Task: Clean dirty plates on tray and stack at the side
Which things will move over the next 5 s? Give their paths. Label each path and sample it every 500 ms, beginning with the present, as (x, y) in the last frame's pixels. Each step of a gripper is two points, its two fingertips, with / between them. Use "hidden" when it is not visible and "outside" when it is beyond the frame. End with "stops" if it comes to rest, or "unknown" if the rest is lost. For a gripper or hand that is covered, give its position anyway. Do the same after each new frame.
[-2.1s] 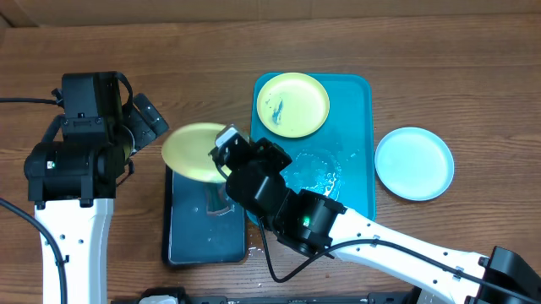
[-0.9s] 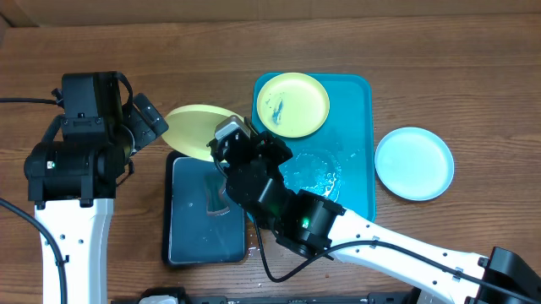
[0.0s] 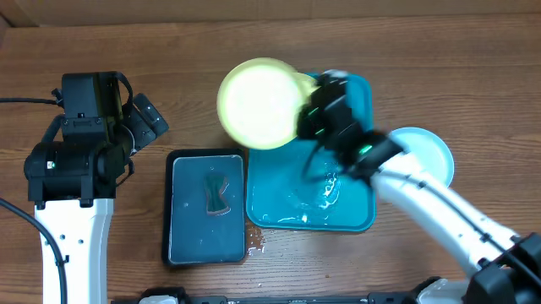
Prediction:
plain yellow plate: (261, 104) (385, 133) (422, 155) (414, 163) stops
yellow plate: (292, 105) (292, 105) (292, 105) (292, 105) (292, 105) (294, 106) (315, 138) (316, 168) stops
robot's left gripper: (106, 146)/(149, 114) (106, 146)/(149, 114) (106, 146)/(149, 114) (106, 146)/(149, 114) (106, 146)/(149, 114) (106, 146)/(149, 114) (106, 146)/(149, 114) (106, 144)/(149, 113) (156, 152)/(199, 132) (203, 194)/(223, 190) (212, 197)/(213, 197)
robot's right gripper: (307, 109)/(308, 109) (446, 157)/(446, 157) (445, 185)/(450, 192) (389, 120)/(405, 126) (328, 103)/(352, 104) (327, 116)/(330, 116) (355, 142)/(355, 142) (349, 178)/(355, 181) (353, 145)/(365, 148) (359, 160)/(373, 163) (362, 159)/(376, 163)

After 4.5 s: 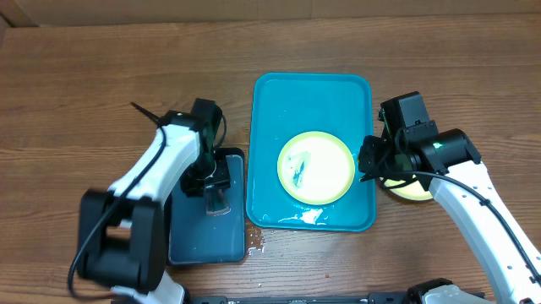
dark green sponge: (217, 194) (215, 195) (213, 196) (215, 185) (241, 141) (296, 153) (301, 164) (301, 161) (315, 167) (297, 173) (295, 162)
robot's left gripper: (203, 194)/(223, 190) (212, 197)/(213, 197) (212, 179)/(212, 179) (208, 186)/(209, 186) (238, 128)/(238, 128) (309, 151)/(309, 151) (293, 161)/(293, 161) (292, 150)/(292, 150) (331, 168)/(331, 168) (280, 174)/(281, 174) (277, 156)/(277, 156)
robot's right gripper: (359, 160)/(373, 163) (362, 159)/(376, 163) (366, 161)/(383, 166) (356, 165)/(373, 169) (351, 170)/(351, 170) (349, 170)/(350, 170) (349, 171)/(349, 171) (347, 172)/(348, 172) (348, 172)/(348, 173) (347, 172)/(348, 172) (343, 174)/(343, 174)

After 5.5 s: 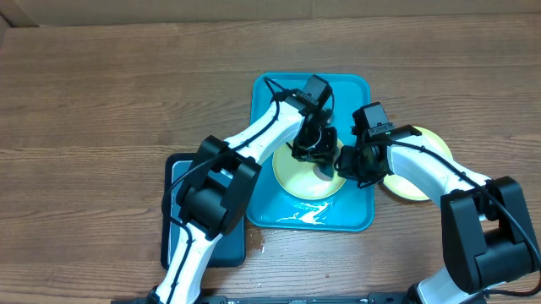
yellow plate: (310, 164) (310, 164) (309, 163) (309, 163) (310, 166) (297, 160) (249, 155) (209, 173) (204, 181) (207, 178) (209, 177)
dark green sponge: (325, 163) (309, 171) (290, 164) (247, 149) (220, 172) (216, 198) (216, 196) (216, 196) hidden hidden hidden
robot's left gripper: (333, 163)/(334, 163) (325, 179)/(325, 179) (277, 165)/(278, 165) (253, 133)/(253, 133) (213, 172)/(213, 172) (185, 171)/(228, 160) (122, 143)/(170, 116) (117, 152)/(168, 127) stops
robot's right gripper: (346, 174)/(347, 174) (347, 174)/(347, 174) (346, 174)/(346, 174) (345, 174)/(346, 174) (346, 175)/(346, 175) (349, 175)/(349, 175) (279, 144)/(280, 144) (255, 162)/(255, 162) (251, 171)/(251, 171) stops

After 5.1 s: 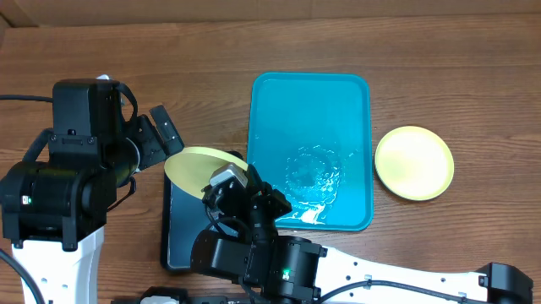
yellow plate: (209, 177) (210, 175) (263, 159) (362, 128) (419, 131) (415, 163) stops
robot's right gripper: (255, 169)/(255, 169) (256, 168)/(256, 168) (264, 163)/(264, 163) (366, 117)/(366, 117) (458, 164)/(458, 164) (438, 180)/(448, 191) (375, 152)/(412, 151) (379, 153)/(420, 146) (400, 163)/(448, 155) (395, 171)/(440, 164) (391, 173)/(435, 167)

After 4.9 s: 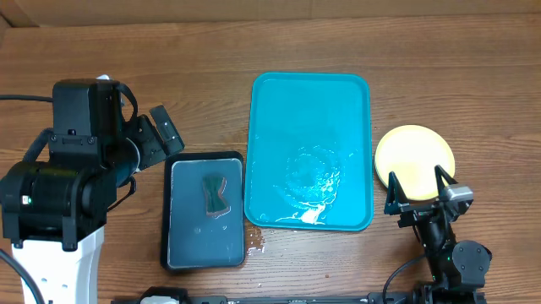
robot's left gripper: (119, 150)/(170, 125) (119, 150)/(170, 125) (98, 129)/(153, 110) (132, 159)/(185, 161) (147, 169)/(195, 171) (159, 179)/(203, 179) stops

